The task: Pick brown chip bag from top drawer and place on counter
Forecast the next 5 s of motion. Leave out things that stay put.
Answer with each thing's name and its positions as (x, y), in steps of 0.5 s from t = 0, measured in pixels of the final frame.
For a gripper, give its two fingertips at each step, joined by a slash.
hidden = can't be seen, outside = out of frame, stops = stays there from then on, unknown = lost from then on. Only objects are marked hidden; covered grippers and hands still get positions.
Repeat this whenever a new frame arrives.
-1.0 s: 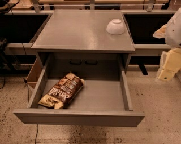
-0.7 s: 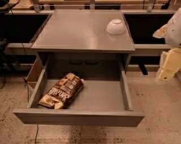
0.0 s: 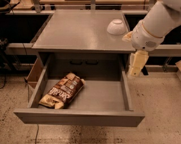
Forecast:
brown chip bag: (62, 91) (62, 91) (62, 91) (62, 91) (62, 91) (62, 91) (62, 91) (61, 90) (61, 87) (61, 77) (63, 64)
robot gripper: (122, 39)/(131, 77) (101, 43)/(111, 78) (92, 46)/(102, 80) (82, 54)/(94, 83) (73, 61)/(86, 87) (66, 67)/(81, 91) (66, 73)/(77, 90) (67, 76)/(73, 86) (69, 73)/(72, 81) (70, 62)/(72, 70) (74, 47)/(76, 56)

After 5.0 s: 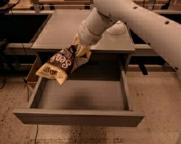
brown chip bag: (63, 64) (67, 45) (70, 26) (74, 21) (78, 15) (74, 20) (71, 22) (70, 21) (71, 19) stops
robot gripper: (74, 47)/(76, 56) (79, 27)/(80, 38) (82, 11)/(82, 22) (86, 9)/(85, 18) (90, 7)/(88, 14) (86, 14)/(84, 21) (82, 17)/(80, 23) (81, 15)/(77, 26) (82, 6)/(75, 33) (90, 2)/(83, 36) (98, 0)/(92, 39)

